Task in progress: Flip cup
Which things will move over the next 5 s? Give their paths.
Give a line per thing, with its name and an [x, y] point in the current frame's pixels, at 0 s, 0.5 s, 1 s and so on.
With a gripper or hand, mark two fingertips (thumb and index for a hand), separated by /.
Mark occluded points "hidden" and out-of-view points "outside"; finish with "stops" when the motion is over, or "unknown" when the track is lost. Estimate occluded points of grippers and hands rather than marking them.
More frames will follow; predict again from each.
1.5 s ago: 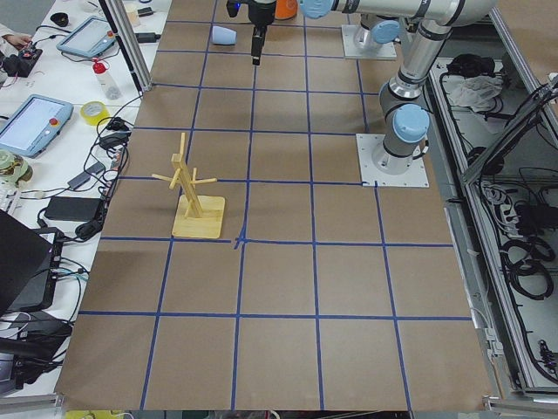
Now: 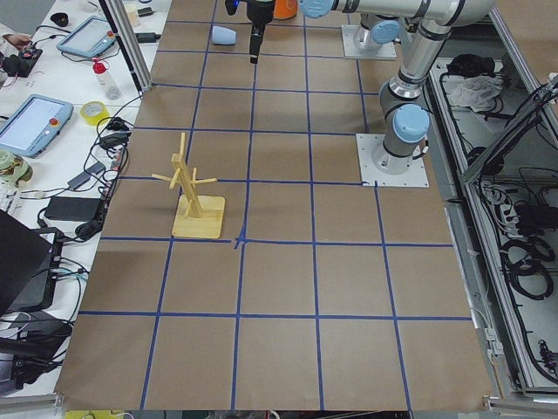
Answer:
light blue cup: [224, 36] [224, 36] [224, 36] [224, 36] [224, 39] [224, 50] [224, 60] [227, 73] [232, 87] [238, 90] [240, 92]
robot's right gripper: outside outside [227, 24]/[231, 13] [222, 42]/[226, 31] [219, 47]/[222, 38] [218, 45]/[220, 36] [225, 66]/[219, 57] [235, 84]/[221, 77] [243, 97]/[226, 94] [249, 98]/[232, 96] [251, 95]/[231, 92]

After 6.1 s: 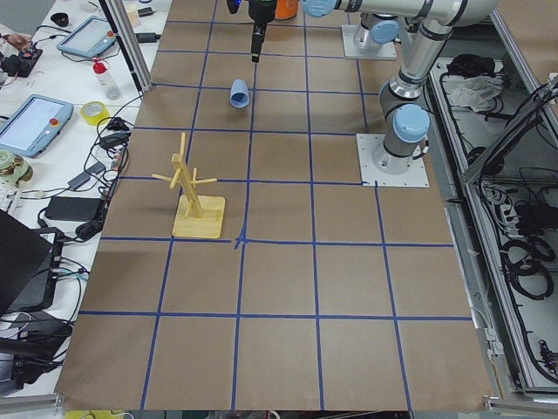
person's hand: [24, 43]/[31, 40] [24, 42]/[31, 39] [24, 41]/[31, 39] [24, 39]/[27, 34] [24, 36]/[21, 25] [24, 35]/[21, 24] [24, 37]/[25, 30] [24, 39]/[29, 35] stops
robot's left gripper: [255, 63]/[258, 46] [253, 65]/[256, 47] [244, 73]/[246, 50] [232, 90]/[232, 66] [229, 99]/[228, 75] [232, 105]/[229, 83] [236, 101]/[231, 79] [236, 97]/[231, 77] [234, 92]/[231, 82] [230, 84]/[230, 82] [220, 77]/[219, 75]
robot's right gripper: [259, 2]/outside outside stops

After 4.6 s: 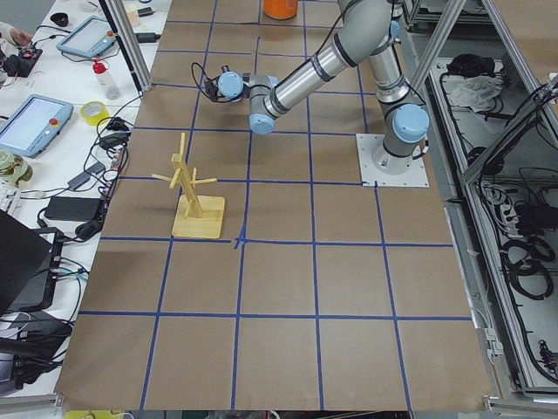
light blue cup: hidden hidden hidden [210, 127] [209, 133] [208, 139] [209, 142] [212, 143] stops
robot's left gripper: [230, 82]/[229, 81] [219, 78]/[218, 76] [213, 96]/[213, 95] [211, 116]/[211, 115] [203, 121]/[203, 120] [206, 127]/[206, 126] [209, 133]/[209, 132] [209, 135]/[210, 128] [220, 120]/[223, 104] [244, 73]/[246, 56] [258, 51]/[260, 35]

